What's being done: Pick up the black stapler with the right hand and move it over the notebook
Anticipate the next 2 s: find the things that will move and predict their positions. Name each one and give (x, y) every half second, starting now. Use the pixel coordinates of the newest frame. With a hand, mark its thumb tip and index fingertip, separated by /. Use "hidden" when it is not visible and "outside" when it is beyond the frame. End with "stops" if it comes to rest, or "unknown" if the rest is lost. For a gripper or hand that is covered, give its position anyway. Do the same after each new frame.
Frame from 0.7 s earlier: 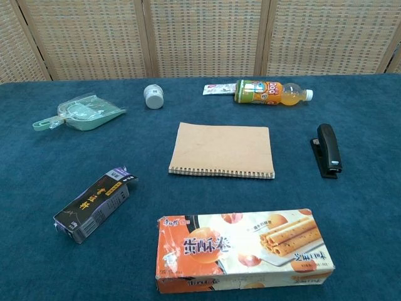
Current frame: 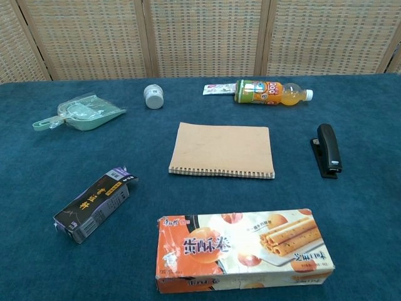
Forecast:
black stapler: (326, 150) (326, 150) (325, 148) (307, 134) (251, 112)
right robot hand: outside (374, 140)/(342, 123) (344, 169)/(305, 157) (314, 149)/(296, 146) (256, 127)/(238, 123)

